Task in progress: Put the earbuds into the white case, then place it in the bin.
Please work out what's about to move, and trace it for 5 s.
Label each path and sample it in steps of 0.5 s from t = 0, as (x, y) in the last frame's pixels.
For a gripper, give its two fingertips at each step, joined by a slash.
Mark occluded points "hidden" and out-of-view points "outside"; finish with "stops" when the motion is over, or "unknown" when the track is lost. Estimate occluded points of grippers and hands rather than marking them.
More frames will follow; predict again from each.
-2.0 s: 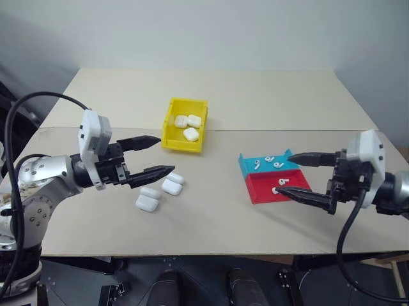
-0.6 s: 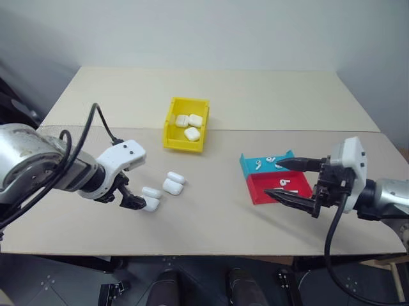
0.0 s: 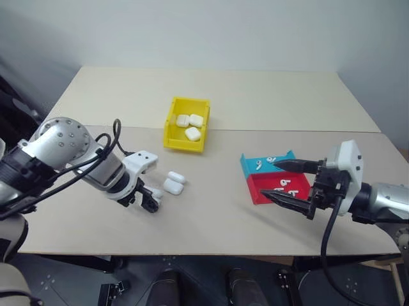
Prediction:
white earbud case: (149, 200) (149, 200) (149, 200) (151, 198) (134, 182) (173, 113) (224, 131) (228, 149) stops
left gripper: (145, 193)/(157, 210) (145, 198)/(162, 206) (146, 198)/(163, 205) (144, 198)/(158, 204) (132, 184)/(145, 191) (171, 113)/(188, 124) (220, 124)/(236, 156) (224, 141)/(240, 173) (224, 143)/(241, 175) stops
right gripper: (273, 164)/(259, 191) (272, 166)/(259, 193) (272, 167)/(258, 194) (269, 169)/(256, 196) (269, 170)/(256, 196) (272, 151)/(260, 180) (286, 157)/(282, 187) (280, 175)/(281, 194) (277, 181)/(279, 196) (276, 183)/(275, 193) (274, 184)/(272, 194)

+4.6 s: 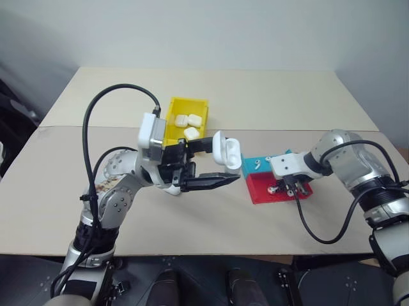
white earbud case: (228, 152) (228, 152) (228, 152) (227, 153) (227, 153) (226, 152) (226, 152) (224, 146) (228, 139) (231, 140) (231, 143)
white earbud: (273, 190) (270, 190) (267, 191) (266, 191) (266, 191) (266, 191) (265, 187) (264, 157) (253, 123) (239, 122) (235, 129)
left gripper: (224, 144)/(241, 176) (224, 144)/(241, 177) (224, 144)/(240, 178) (224, 144)/(240, 178) (224, 144)/(240, 178) (223, 144)/(239, 177) (222, 144)/(239, 177) (220, 138)/(237, 170) (224, 133)/(239, 163) (228, 134)/(242, 164) (228, 137)/(242, 166)
right gripper: (275, 185)/(273, 192) (273, 184)/(272, 195) (272, 183)/(271, 198) (270, 182)/(270, 199) (265, 181)/(268, 198) (263, 183)/(265, 198) (264, 183)/(263, 191) (265, 153)/(262, 161) (253, 119)/(246, 127) (239, 117)/(232, 127) (237, 121)/(229, 134)

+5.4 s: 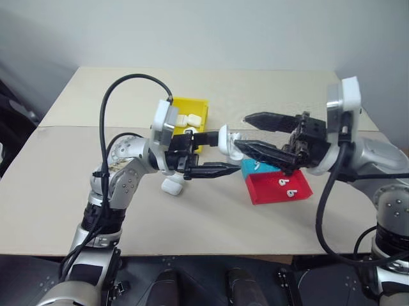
white earbud case: (231, 144) (228, 138) (225, 141) (220, 143) (220, 145) (220, 145) (218, 145) (218, 145) (218, 142) (218, 138) (217, 137)
white earbud: (235, 137) (231, 131) (229, 133) (224, 135) (222, 137) (222, 137) (220, 136) (220, 136) (221, 134) (221, 131) (220, 129)
white earbud: hidden (279, 166) (279, 166) (279, 166) (277, 164) (277, 164) (276, 165) (275, 166) (273, 148) (269, 136) (244, 123)
left gripper: (229, 138)/(242, 168) (224, 132)/(238, 161) (222, 135)/(237, 163) (217, 137)/(233, 165) (216, 139)/(234, 167) (216, 139)/(234, 167) (215, 139)/(232, 166) (215, 139)/(233, 166) (215, 137)/(232, 164) (215, 133)/(231, 159) (214, 131)/(229, 157)
right gripper: (243, 119)/(234, 142) (266, 112)/(254, 139) (267, 135)/(268, 161) (273, 150)/(278, 168) (274, 156)/(277, 167) (275, 157)/(279, 168) (274, 159)/(279, 168) (273, 161)/(277, 169) (272, 144)/(273, 152) (269, 133)/(266, 141) (245, 119)/(239, 125)

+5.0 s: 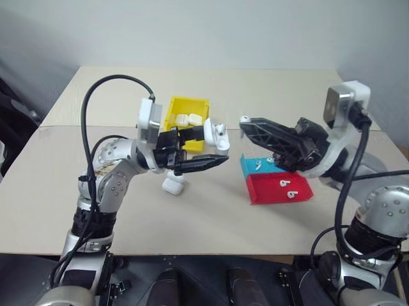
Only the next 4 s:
white earbud case: (217, 137) (219, 138) (220, 139) (220, 140) (229, 143) (233, 148) (218, 132) (203, 116) (193, 115)
white earbud: (220, 129) (222, 131) (223, 131) (224, 133) (232, 137) hidden hidden hidden hidden
white earbud: (244, 123) (226, 133) (226, 139) (226, 144) (235, 148) (240, 152) hidden hidden hidden
left gripper: (214, 131)/(229, 157) (217, 133)/(231, 159) (217, 133)/(231, 159) (218, 135)/(232, 159) (226, 139)/(240, 164) (231, 142)/(244, 166) (215, 128)/(229, 146) (199, 115)/(213, 125) (183, 112)/(203, 114)
right gripper: (245, 119)/(239, 125) (228, 129)/(222, 135) (225, 132)/(219, 152) (230, 137)/(223, 165) (241, 135)/(238, 142) (207, 136)/(204, 142) (223, 135)/(221, 140) (240, 134)/(237, 138) (253, 134)/(251, 137)

